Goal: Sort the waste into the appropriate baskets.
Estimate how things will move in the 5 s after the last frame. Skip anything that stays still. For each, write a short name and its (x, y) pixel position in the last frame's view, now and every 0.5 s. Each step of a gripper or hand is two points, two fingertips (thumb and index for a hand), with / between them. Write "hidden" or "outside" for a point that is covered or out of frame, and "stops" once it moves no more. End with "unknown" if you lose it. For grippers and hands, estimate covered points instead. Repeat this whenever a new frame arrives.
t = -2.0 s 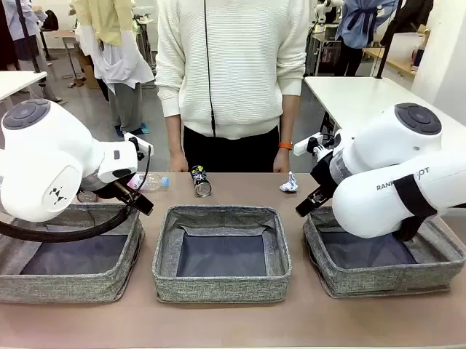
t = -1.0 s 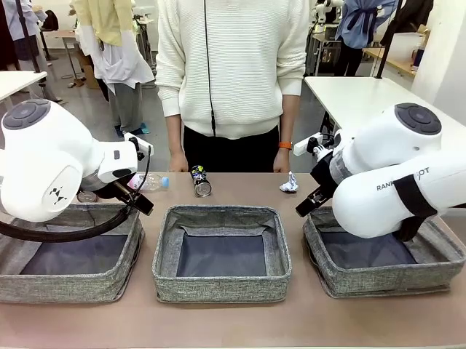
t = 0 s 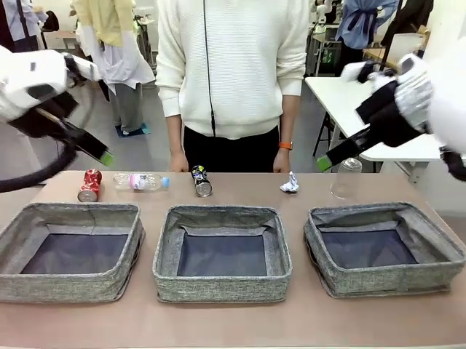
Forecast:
hand on the right: (275, 174)/(280, 183) (274, 174)/(279, 183) (278, 171)/(285, 179) (290, 157)/(302, 164) (304, 145)/(329, 156) (308, 143)/(335, 154) stops
robot's left gripper: (107, 162)/(80, 146) outside outside stops
robot's right gripper: (344, 152)/(320, 165) (450, 148)/(456, 127) outside outside outside outside (398, 168)/(401, 168) (398, 173)/(401, 191) (398, 173)/(402, 190) (389, 162)/(386, 173) (382, 162)/(379, 173)

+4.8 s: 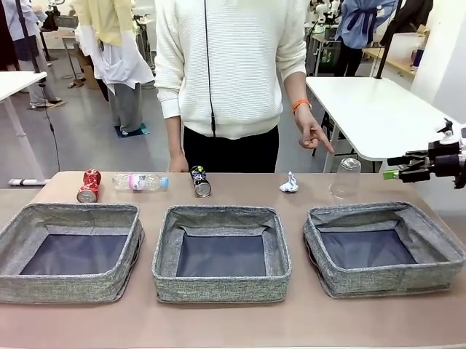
clear plastic cup: (346, 178) (344, 178) (342, 179) (340, 179) (340, 179) (339, 179) (339, 179) (343, 178) (364, 161) (395, 141) (419, 154)
hand on the left: (187, 175)/(181, 184) (187, 175)/(181, 184) (187, 175)/(181, 184) (187, 175)/(181, 184) (187, 175)/(181, 184) (187, 175)/(181, 184) (187, 175)/(181, 184) (187, 175)/(181, 184) (194, 173)/(187, 183) (200, 171)/(194, 181) (188, 173)/(181, 183)
hand on the right: (307, 143)/(333, 153) (307, 143)/(334, 153) (307, 143)/(334, 153) (307, 143)/(334, 153) (307, 143)/(334, 153) (307, 143)/(333, 154) (306, 143)/(333, 154) (306, 143)/(332, 154) (298, 152)/(313, 160) (287, 166)/(287, 172) (280, 175)/(284, 184)
robot's right gripper: (388, 162)/(384, 174) (371, 162)/(369, 172) (352, 171)/(351, 181) (342, 174)/(341, 184) (335, 169)/(333, 180) (332, 170)/(330, 179) (330, 172)/(329, 177) (334, 173)/(333, 176) (344, 168)/(343, 170) (385, 135)/(383, 135) (405, 167)/(404, 168)

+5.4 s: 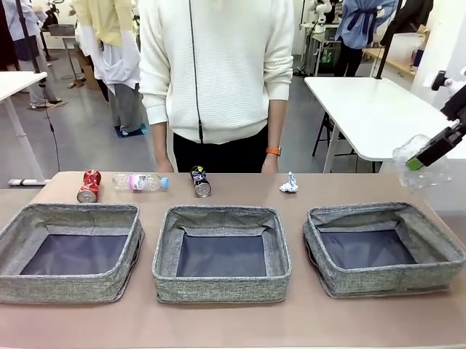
clear plastic cup: (421, 163) (406, 148) (354, 112) (279, 87) (241, 78) (234, 63) (232, 53) stops
hand on the left: (173, 175)/(167, 185) (174, 176)/(168, 185) (186, 177)/(180, 186) (194, 177)/(188, 186) stops
hand on the right: (263, 177)/(268, 185) (267, 177)/(272, 186) (272, 177)/(276, 186) (279, 177)/(283, 186) (282, 177)/(286, 186) (281, 177)/(285, 186) (280, 177)/(284, 186) (279, 177)/(282, 186) (278, 177)/(281, 185) (267, 168)/(268, 176) (247, 157)/(248, 170)
robot's right gripper: (407, 168)/(407, 169) (395, 165)/(393, 165) (345, 120)/(341, 119) (269, 87)/(262, 85) (229, 95)/(221, 95) (227, 89)/(219, 89) (230, 54)/(221, 53) (227, 65)/(218, 64) stops

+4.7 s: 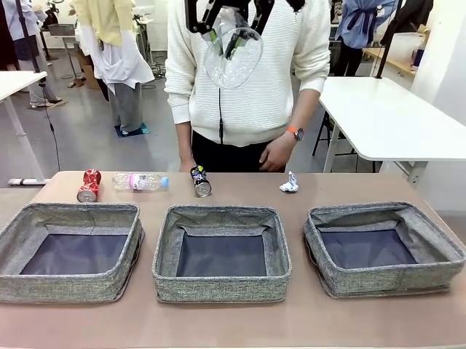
clear plastic cup: (233, 49) (233, 49) (233, 49) (226, 68) (226, 127) (235, 206) (222, 227) (203, 233) (199, 235) (199, 239) (200, 241)
hand on the left: (197, 177)/(190, 185) (197, 176)/(191, 184) (198, 175)/(191, 184) (198, 175)/(191, 184) (197, 175)/(191, 184) (196, 176)/(190, 185) (195, 176)/(189, 185) (194, 176)/(188, 185) (191, 176)/(185, 185) (183, 176)/(176, 185) (178, 176)/(171, 185)
hand on the right: (261, 161)/(260, 169) (238, 154)/(241, 170) (225, 155)/(230, 174) (224, 158)/(230, 178) outside outside outside outside outside outside (267, 177)/(273, 185)
robot's right gripper: (227, 64)/(218, 63) (227, 64)/(218, 63) (227, 64)/(218, 63) (225, 70)/(216, 69) (204, 160)/(196, 159) (229, 225)/(222, 225) (244, 214)/(211, 211) (245, 214)/(211, 211) (245, 213)/(204, 207) (251, 177)/(233, 144) (352, 166)/(358, 123)

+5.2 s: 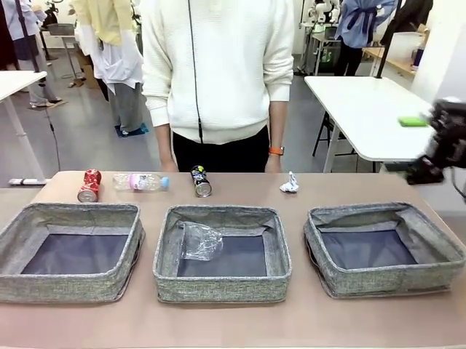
hand on the left: (178, 176)/(172, 185) (180, 175)/(174, 184) (186, 176)/(180, 185) (172, 169)/(166, 174) (158, 162)/(152, 164) (147, 158)/(137, 159) (138, 155)/(121, 159) (128, 153)/(105, 158) stops
robot's left gripper: outside outside outside outside outside outside outside (3, 160)/outside (72, 170)/(49, 170) (71, 169)/(47, 171) (92, 177)/(65, 181)
robot's right gripper: (387, 169)/(401, 126) (425, 215)/(434, 174) (418, 198)/(429, 157) stops

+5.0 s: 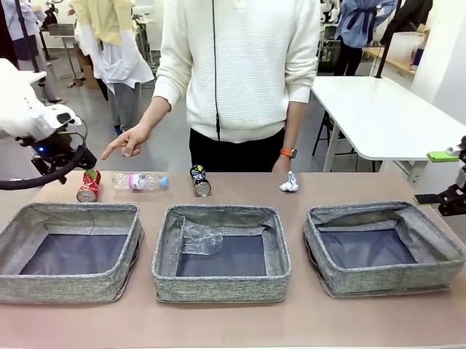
crushed red soda can: (89, 186) (89, 186) (87, 187) (85, 188) (82, 189) (54, 168) (8, 145) (17, 130) (30, 113) (123, 76) (194, 37)
hand on the left: (127, 154)/(103, 159) (128, 155)/(104, 159) (128, 155)/(105, 159) (128, 154)/(104, 159) (127, 154)/(104, 159) (130, 157)/(115, 159) (167, 173)/(157, 177) (177, 175)/(170, 183) (175, 177)/(168, 185) (177, 177)/(170, 186) (184, 178)/(178, 187)
hand on the right: (272, 176)/(277, 185) (273, 177)/(277, 185) (272, 176)/(277, 185) (272, 176)/(276, 185) (271, 176)/(275, 185) (267, 176)/(271, 185) (261, 175)/(266, 184) (260, 176)/(265, 185) (259, 177)/(264, 185) (262, 177)/(267, 186) (270, 178)/(275, 187)
robot's left gripper: (92, 177)/(65, 181) (98, 182)/(70, 185) (96, 187)/(81, 189) (88, 190)/(85, 190) (91, 189)/(81, 190) (75, 179)/(65, 180) (19, 149)/(6, 152) (29, 153)/(16, 156) (47, 120)/(33, 122) (155, 92)/(138, 93) (216, 49)/(198, 53)

